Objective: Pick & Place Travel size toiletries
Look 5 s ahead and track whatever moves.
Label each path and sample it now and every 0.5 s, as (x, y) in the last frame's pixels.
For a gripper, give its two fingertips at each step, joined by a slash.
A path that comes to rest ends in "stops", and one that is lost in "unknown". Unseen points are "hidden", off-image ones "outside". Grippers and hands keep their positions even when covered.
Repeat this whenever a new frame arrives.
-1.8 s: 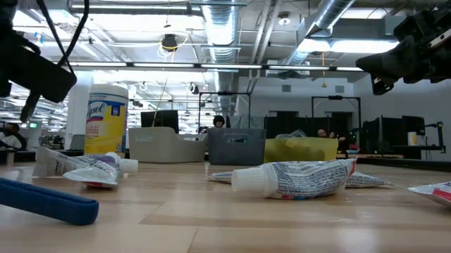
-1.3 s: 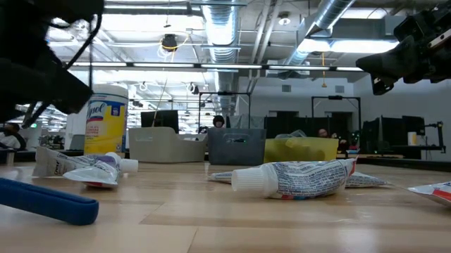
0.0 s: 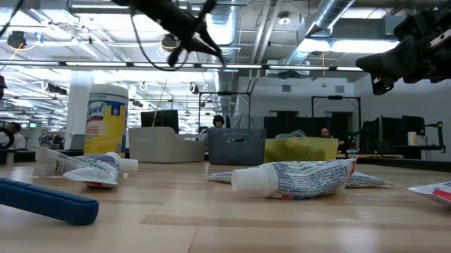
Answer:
dark slim razor: (221, 58) (226, 99) (228, 125) (228, 129) stops
blue-handled razor: (39, 199) (39, 199) (39, 199) (39, 199) (39, 199) (39, 199) (40, 199) (44, 197) (49, 196) (30, 193) hidden
robot's left gripper: (220, 54)/(220, 54) (234, 95)/(235, 95) (235, 126)/(235, 126) (231, 122)/(239, 121) (218, 6)/outside outside (82, 60)/outside (27, 174)/outside outside (83, 25)/(80, 17) (213, 3)/(214, 1)

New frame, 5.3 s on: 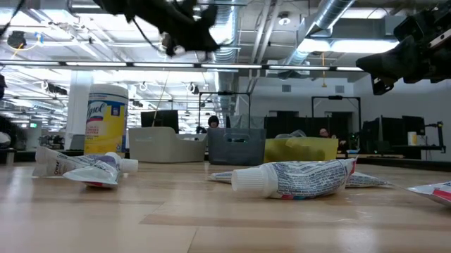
blue-handled razor: (215, 48) (229, 98) (234, 127) (235, 146) (235, 149) (236, 152) stops
white Crest toothpaste tube: (83, 164) (83, 164) (83, 164) (83, 164) (83, 164) (83, 164) (83, 164) (83, 164) (83, 164) (62, 158) (33, 159)
robot's left gripper: (217, 51)/(219, 50) (232, 104)/(233, 104) (231, 119)/(233, 119) (236, 117)/(243, 117) (207, 49)/(212, 43) (111, 76)/(102, 63) (122, 138)/(114, 130) (148, 144)/(145, 138) (140, 162)/(135, 161) (132, 173)/(129, 173) (125, 164)/(125, 164)

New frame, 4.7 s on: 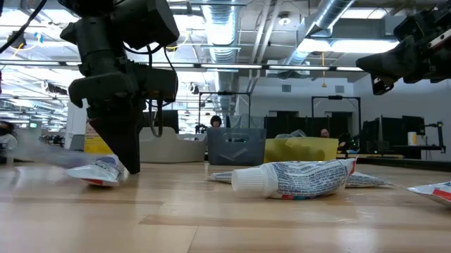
white Crest toothpaste tube: (54, 156) (20, 161) (0, 164) (0, 164) (0, 164) (0, 165) (1, 165) (41, 100) (157, 60) (174, 94) (173, 126)
robot's left gripper: (129, 174)/(128, 174) (102, 137)/(102, 136) (45, 111)/(24, 101) (18, 150)/outside outside outside outside (83, 105)/(83, 100) (176, 37)/(178, 33) (182, 91)/(185, 90) (179, 127)/(182, 127)

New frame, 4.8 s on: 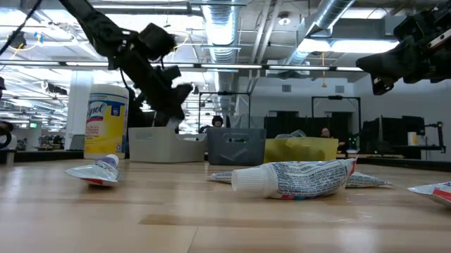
toothpaste tube with red and purple markings: (98, 171) (98, 171) (98, 171) (98, 171) (98, 171) (98, 171) (98, 171) (99, 170) (96, 168) (103, 169) (111, 170)
robot's left gripper: (179, 117)/(183, 117) (179, 134)/(182, 134) (180, 124)/(186, 125) (196, 28)/(193, 16) (177, 4)/outside (141, 107)/(87, 94) (130, 144)/(82, 140) (111, 155)/(56, 154) (107, 173)/(66, 173) (113, 168)/(86, 168) (110, 167)/(94, 166)

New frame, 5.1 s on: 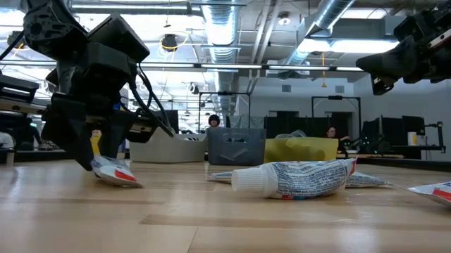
toothpaste tube with red and purple markings: (113, 171) (119, 171) (129, 171) (171, 136) (204, 69) (192, 80) (178, 109) hidden hidden hidden hidden
robot's left gripper: (110, 167)/(94, 166) (108, 166)/(101, 166) (115, 167)/(108, 166) (153, 139)/(149, 138) (189, 68)/(189, 67) (177, 81)/(179, 81) (167, 109)/(168, 108) (164, 118)/(167, 119) (173, 100)/(182, 98) (195, 56)/(190, 43) (227, 60)/(208, 42)

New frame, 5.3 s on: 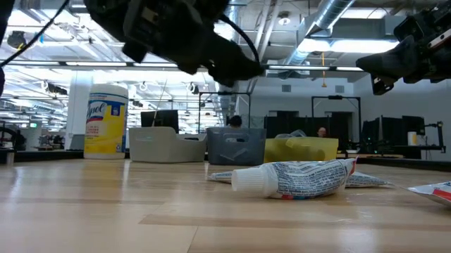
white printed toothpaste tube: (252, 176) (252, 176) (252, 176) (252, 176) (252, 175) (251, 159) (255, 112) (227, 49) (183, 47) (165, 89) (154, 115)
robot's left gripper: (260, 70)/(236, 52) (281, 119)/(251, 106) (276, 167)/(248, 164) (273, 181)/(253, 182) (269, 183)/(259, 184) (267, 166)/(258, 165) (269, 114)/(264, 112) (242, 51)/(245, 50) (193, 47)/(199, 47) (169, 95)/(175, 96) (159, 115)/(165, 115)

